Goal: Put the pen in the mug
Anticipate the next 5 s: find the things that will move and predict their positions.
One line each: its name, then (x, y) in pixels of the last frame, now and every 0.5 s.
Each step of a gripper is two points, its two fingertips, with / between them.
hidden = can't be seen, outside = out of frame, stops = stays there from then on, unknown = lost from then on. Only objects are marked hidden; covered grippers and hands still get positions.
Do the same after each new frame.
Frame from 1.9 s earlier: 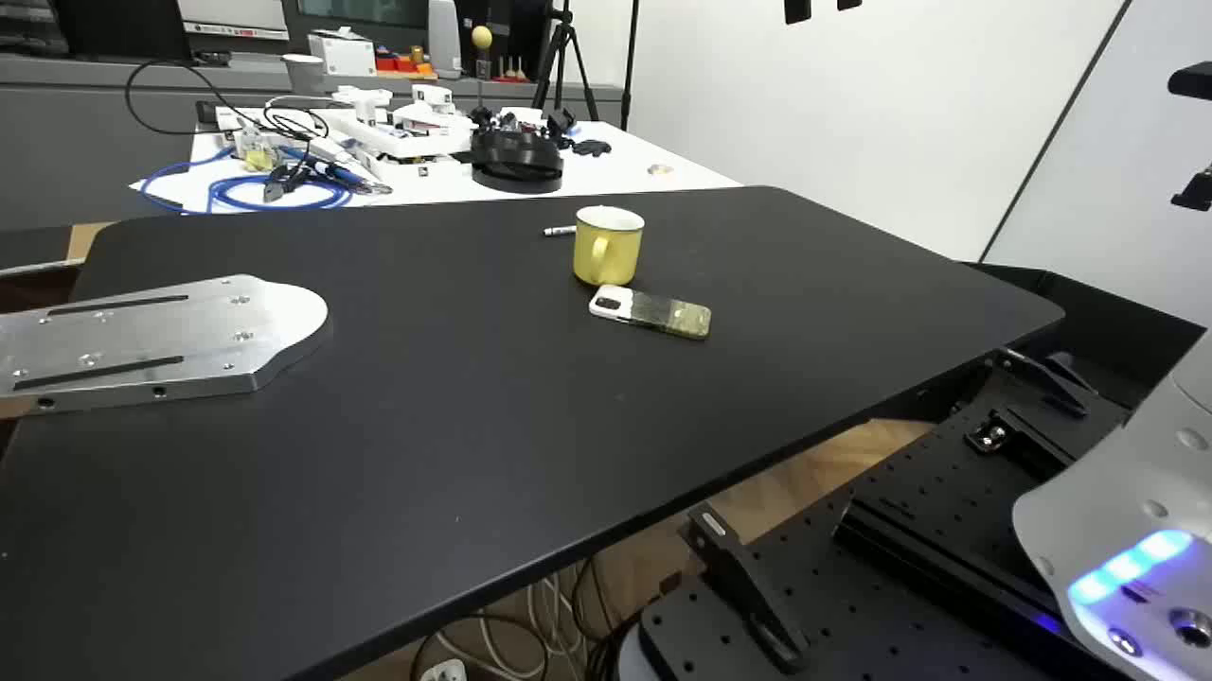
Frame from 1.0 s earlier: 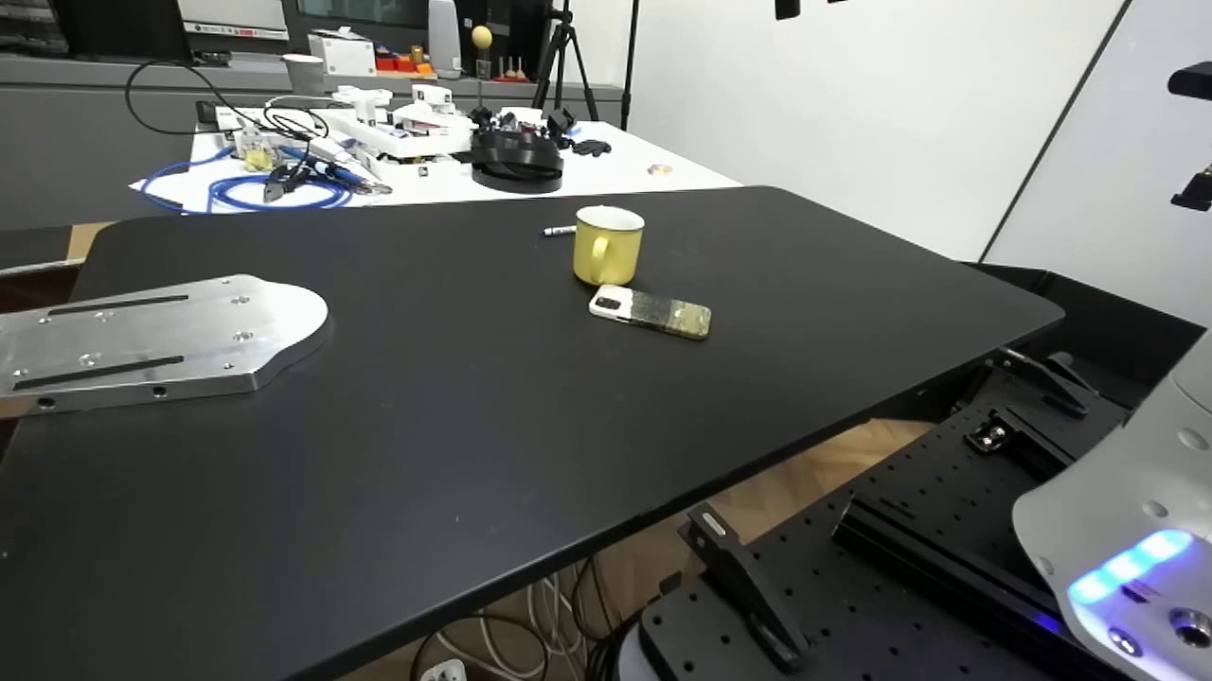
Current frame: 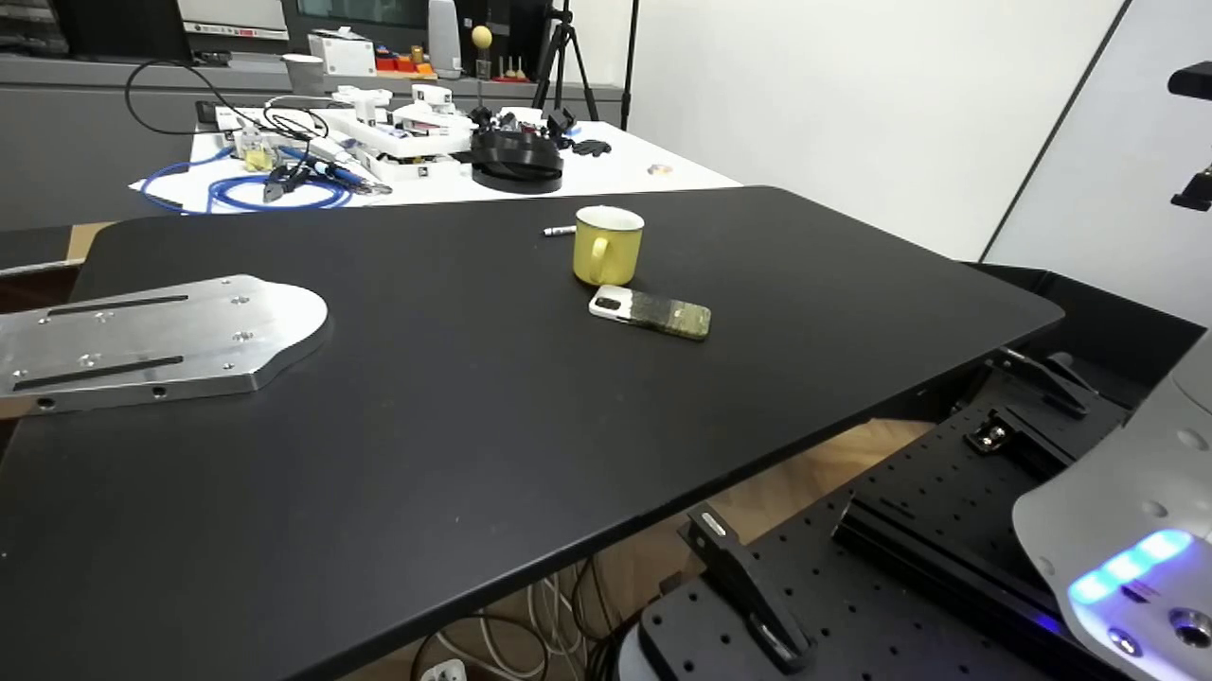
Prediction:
gripper: outside outside outside outside outside/(619, 1) (575, 101)/(604, 124) (582, 166)/(613, 183) (579, 192)/(611, 207) (580, 201)/(612, 215) (567, 210)/(600, 224) (556, 216)/(588, 232)

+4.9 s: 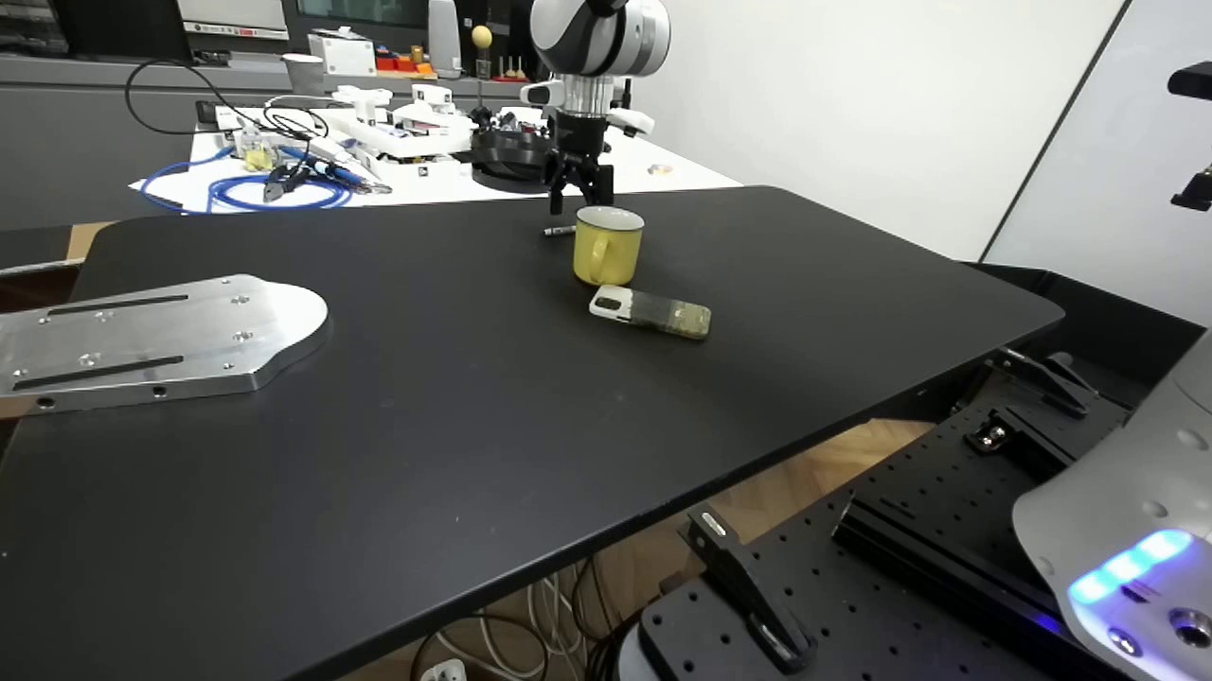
black and white pen: (583, 227) (583, 227) (583, 221) (571, 179) (549, 98) (563, 53) (593, 59) (597, 87) (602, 115) (600, 143) (592, 168)
gripper: (557, 214)/(590, 229) (551, 223)/(580, 238) (556, 223)/(568, 230) (566, 190)/(570, 193) (540, 87)/(542, 91) (557, 42)/(559, 45) (608, 46)/(612, 46) (621, 77)/(626, 76) (601, 106)/(606, 106) (598, 128)/(603, 129) (589, 159)/(594, 161)

